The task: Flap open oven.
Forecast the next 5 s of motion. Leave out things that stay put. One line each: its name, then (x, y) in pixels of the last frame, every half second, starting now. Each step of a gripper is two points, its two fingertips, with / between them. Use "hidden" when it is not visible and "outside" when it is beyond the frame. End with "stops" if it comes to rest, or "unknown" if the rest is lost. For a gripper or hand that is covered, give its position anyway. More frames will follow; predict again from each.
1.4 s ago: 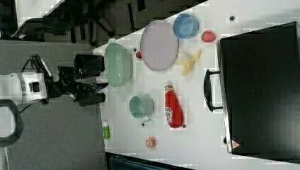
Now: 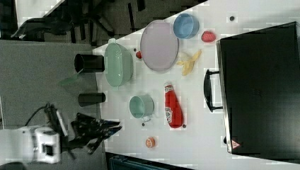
blue oven door with black handle: (220, 90) (220, 90) (220, 90) (220, 90) (220, 90) (219, 90) (215, 89) (213, 88) stops
black robot gripper: (120, 123)/(121, 127) (164, 105)/(162, 109) (190, 97)/(187, 100) (202, 96)/(199, 98) (214, 95)/(212, 96) (216, 93)/(213, 94) (208, 92)/(205, 93) (205, 95)/(202, 96) (201, 96)/(198, 97) (192, 91)/(189, 92) (126, 81)/(128, 84)

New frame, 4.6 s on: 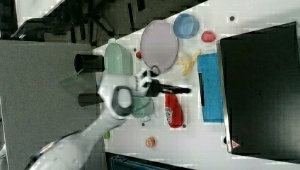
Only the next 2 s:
black robot gripper: (191, 90)/(188, 91) (118, 80)/(119, 84) (103, 91)/(102, 95) (103, 94)/(103, 98) (107, 92)/(109, 97)

